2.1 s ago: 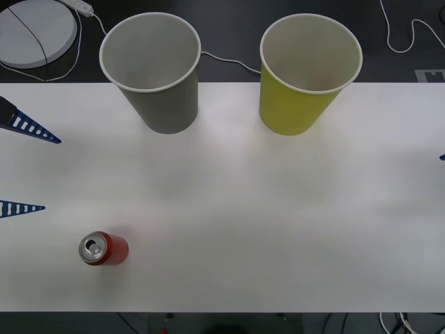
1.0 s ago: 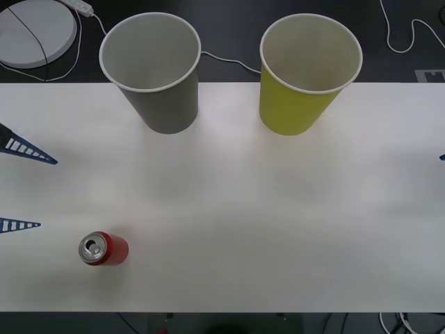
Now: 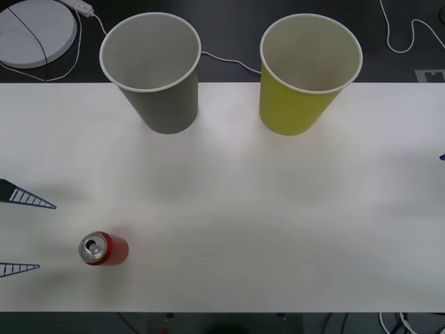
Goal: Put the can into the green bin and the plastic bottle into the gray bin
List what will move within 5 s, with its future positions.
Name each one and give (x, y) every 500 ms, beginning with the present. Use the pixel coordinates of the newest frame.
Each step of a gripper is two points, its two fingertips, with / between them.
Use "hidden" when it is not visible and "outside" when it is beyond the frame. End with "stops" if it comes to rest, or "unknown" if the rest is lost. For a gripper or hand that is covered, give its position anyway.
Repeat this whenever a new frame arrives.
red soda can: (104, 248) (104, 248) (104, 248) (104, 248) (104, 248) (104, 247) (106, 245) (96, 233) (81, 210) (64, 185) (65, 160)
robot's left gripper: (38, 265)/(55, 210) (45, 277)/(60, 224) (68, 283)/(78, 231) (95, 280)/(101, 230) (117, 275)/(118, 227) (123, 269)/(123, 230) (123, 253)/(123, 242) (115, 243)/(115, 231) (97, 225)/(98, 214) (83, 195)/(84, 184) (89, 170)/(88, 159)

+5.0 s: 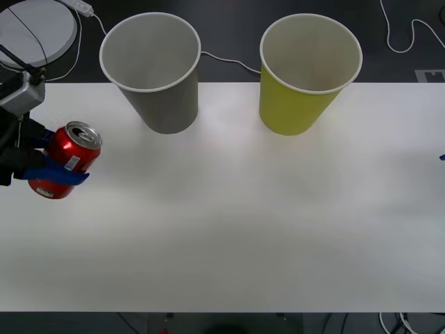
red soda can: (65, 160) (91, 124) (149, 82) (210, 41) (271, 13) (320, 5) (332, 3) (309, 42) (288, 77) (286, 82) (286, 82)
robot's left gripper: (89, 170)/(88, 159) (114, 138)/(111, 127) (168, 96)/(164, 85) (225, 56)/(218, 46) (284, 24)/(275, 16) (341, 7)/outside (349, 2)/outside (362, 8)/outside (348, 6)/outside (280, 12)/outside (195, 32)/outside

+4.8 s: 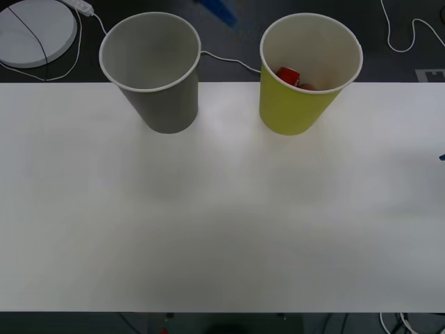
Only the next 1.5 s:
robot's left gripper: (231, 22)/outside (150, 52)/(148, 13) (93, 99)/(101, 51) (61, 153)/(73, 99)

